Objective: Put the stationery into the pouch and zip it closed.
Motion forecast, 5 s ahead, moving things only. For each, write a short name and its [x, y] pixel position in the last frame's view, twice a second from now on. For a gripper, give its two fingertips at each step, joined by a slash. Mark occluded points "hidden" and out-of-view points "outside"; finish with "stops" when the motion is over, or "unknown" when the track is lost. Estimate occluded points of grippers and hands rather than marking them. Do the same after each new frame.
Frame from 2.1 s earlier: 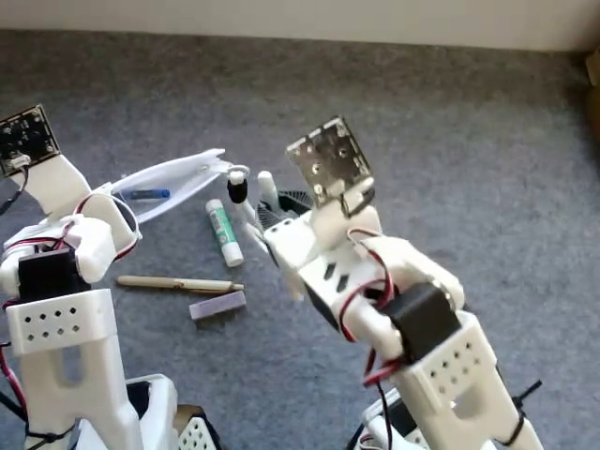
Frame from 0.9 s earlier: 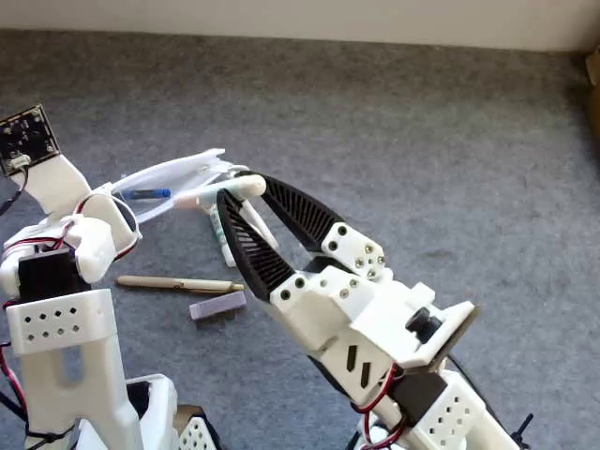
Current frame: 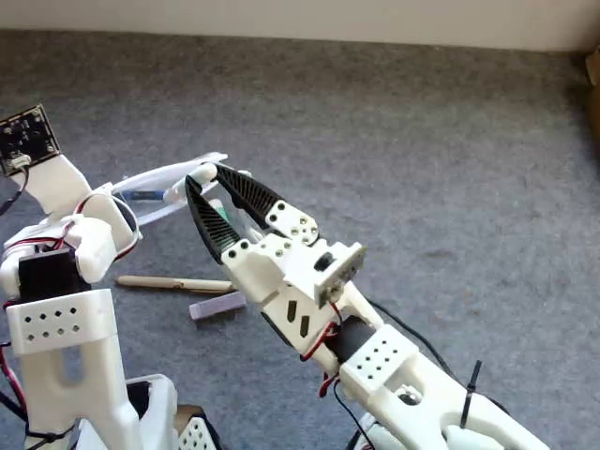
translucent white zip pouch: [170, 189] [171, 191] [169, 188] [144, 187] [114, 188] [93, 190] stops
white pastel pen: [190, 184] [184, 189] [148, 199] [126, 201] [99, 206] [80, 212] stops
green and white glue stick: [224, 233] [224, 233] [224, 233] [224, 233] [224, 233] [224, 233] [224, 233] [225, 233] [245, 239] [281, 248] [297, 251]
left gripper: [114, 208]/[122, 203] [114, 208]/[122, 203] [114, 208]/[122, 203] [92, 212]/[100, 207] [67, 219]/[74, 213] [49, 225]/[56, 218] stops
right gripper: [188, 176]/[213, 165] [194, 188]/[208, 176] [199, 203]/[223, 184] [227, 195]/[254, 178] [238, 199]/[266, 187] [221, 220]/[251, 211] [211, 235]/[240, 222] [214, 236]/[236, 226] [235, 239]/[253, 232] [270, 244]/[289, 238] [286, 246]/[304, 239]

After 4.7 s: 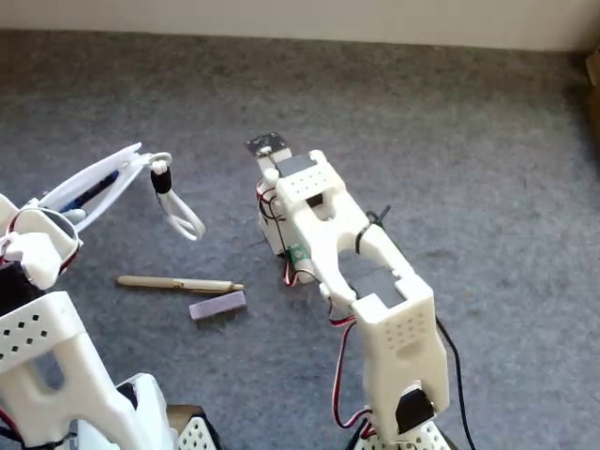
translucent white zip pouch: [93, 190] [98, 188] [148, 174] [185, 177] [203, 185] [205, 191] [204, 191] [203, 191] [203, 191] [203, 194] [188, 190]
white pastel pen: [80, 212] [84, 210] [124, 187] [159, 184] [174, 190] [174, 195] [174, 196] [174, 196] [174, 196] [173, 198] hidden
green and white glue stick: [296, 251] [297, 250] [299, 249] [309, 240] [313, 209] [288, 186] [246, 179] [218, 174] [201, 173] [188, 191] [173, 188]
left gripper: [49, 225]/[56, 218] [54, 222]/[62, 216] [94, 201]/[101, 195] [125, 197]/[132, 192] [140, 199]/[148, 195] [142, 202]/[150, 198] [142, 202]/[150, 198] [142, 202]/[150, 198] [142, 202]/[150, 198] [142, 202]/[150, 198] [127, 203]/[134, 198]
right gripper: [285, 247]/[304, 240] [286, 246]/[305, 239] [288, 246]/[307, 239] [298, 234]/[317, 229] [302, 208]/[323, 204] [274, 190]/[300, 182] [228, 183]/[261, 171] [197, 177]/[234, 164] [183, 175]/[217, 163] [184, 193]/[214, 165] [220, 194]/[252, 167]

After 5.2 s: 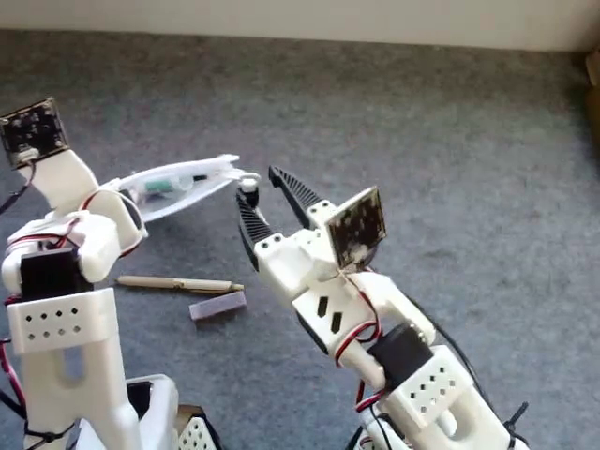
translucent white zip pouch: [180, 188] [146, 189] [112, 190] [92, 190] [92, 190] [92, 190] [92, 190] [92, 190] [92, 190] [92, 190] [121, 188]
green and white glue stick: [166, 186] [132, 191] [97, 196] [77, 200] [77, 200] [77, 200] [77, 200] [77, 200] [77, 200] [77, 200] [105, 193]
lilac eraser: [217, 306] hidden hidden hidden hidden hidden hidden hidden [289, 258] [289, 258] [296, 260]
left gripper: [119, 203]/[127, 199] [91, 211]/[98, 206] [62, 219]/[70, 212] [45, 223]/[52, 217] [45, 223]/[52, 217] [45, 223]/[52, 217] [45, 223]/[52, 217] [45, 223]/[52, 217] [45, 223]/[52, 217] [45, 223]/[52, 217] [70, 215]/[77, 209]
right gripper: [238, 192]/[271, 168] [227, 241]/[254, 215] [216, 290]/[238, 262] [211, 318]/[227, 292] [214, 317]/[224, 295] [231, 316]/[242, 296] [277, 281]/[292, 266] [284, 266]/[301, 254] [277, 262]/[296, 249] [277, 262]/[294, 249] [283, 259]/[300, 248]

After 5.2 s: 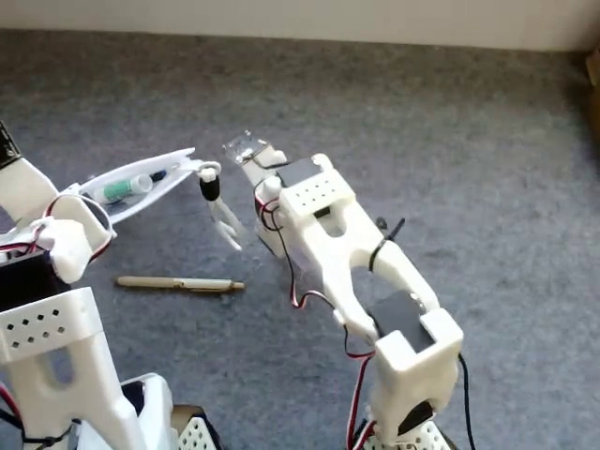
translucent white zip pouch: [138, 187] [182, 187] [185, 187] [185, 187] [185, 187] [185, 187] [184, 187] [183, 188] [182, 188] [126, 186] [84, 189]
green and white glue stick: [123, 189] [169, 185] [171, 184] [171, 184] [171, 184] [171, 184] [170, 184] [170, 185] [169, 185] [113, 186] [71, 194]
lilac eraser: [300, 261] hidden [308, 188] [260, 192] [213, 192] [193, 185] [182, 185] [175, 189] [168, 194] [114, 198] [74, 207]
left gripper: [84, 211]/[92, 205] [123, 202]/[130, 197] [127, 201]/[134, 196] [127, 201]/[134, 196] [127, 201]/[134, 196] [127, 201]/[134, 196] [126, 201]/[133, 196] [125, 201]/[132, 196] [124, 201]/[131, 197] [76, 213]/[83, 207] [41, 225]/[49, 218]
right gripper: [287, 258]/[304, 247] [309, 218]/[327, 211] [296, 189]/[318, 182] [246, 194]/[271, 185] [198, 198]/[226, 184] [180, 188]/[206, 175] [175, 183]/[200, 169] [179, 183]/[205, 164] [183, 182]/[209, 159] [221, 204]/[247, 184] [216, 267]/[237, 247]

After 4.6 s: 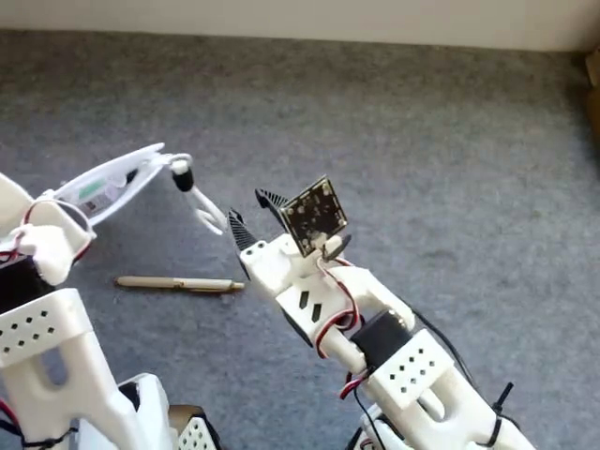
translucent white zip pouch: [112, 186] [77, 190] [77, 190] [77, 190] [81, 190] [95, 188] [95, 188] [95, 188] [99, 187] [123, 185] [149, 185]
green and white glue stick: [98, 187] [64, 196] [64, 196] [64, 196] [67, 196] [81, 193] [81, 193] [81, 193] [85, 192] [109, 187] [128, 183]
lilac eraser: [101, 199] [67, 209] [67, 209] [67, 209] [70, 208] [84, 204] [84, 204] [84, 204] [89, 203] [111, 198] [135, 194]
beige pen: [180, 284] [180, 284] [180, 284] [185, 280] [201, 287] [261, 275] [316, 282] stops
left gripper: [64, 216]/[71, 209] [36, 227]/[43, 220] [36, 227]/[43, 220] [36, 227]/[43, 220] [39, 225]/[47, 218] [51, 220]/[58, 214] [51, 220]/[58, 214] [51, 220]/[58, 214] [55, 219]/[62, 213] [75, 213]/[82, 207] [96, 208]/[104, 202]
right gripper: [231, 210]/[257, 190] [212, 281]/[232, 262] [204, 296]/[223, 273] [202, 294]/[214, 278] [211, 299]/[220, 287] [267, 290]/[278, 281] [316, 294]/[330, 284] [306, 286]/[329, 272] [289, 263]/[313, 249] [290, 262]/[308, 251] [293, 257]/[306, 249]

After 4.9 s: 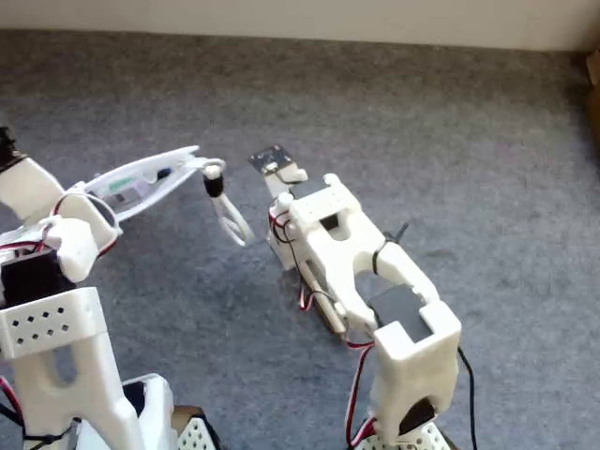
translucent white zip pouch: [142, 184] [173, 191] [203, 197] [221, 202] stops
lilac eraser: [129, 194] [158, 196] [186, 197] [203, 198] stops
beige pen: [315, 286] [316, 264] [318, 243] [307, 214] [280, 183] [254, 188] [235, 192] [217, 196] [199, 201] [194, 202] [194, 202]
left gripper: [91, 208]/[98, 202] [118, 207]/[126, 202] [145, 205]/[153, 201] [161, 204]/[170, 201] stops
right gripper: [292, 262]/[305, 253] [297, 238]/[313, 232] [302, 215]/[321, 211] [298, 189]/[320, 184] [278, 166]/[305, 158] [252, 174]/[276, 165] [240, 184]/[262, 172] [231, 194]/[253, 179] [222, 205]/[243, 185] [265, 203]/[277, 194] [295, 220]/[309, 214]

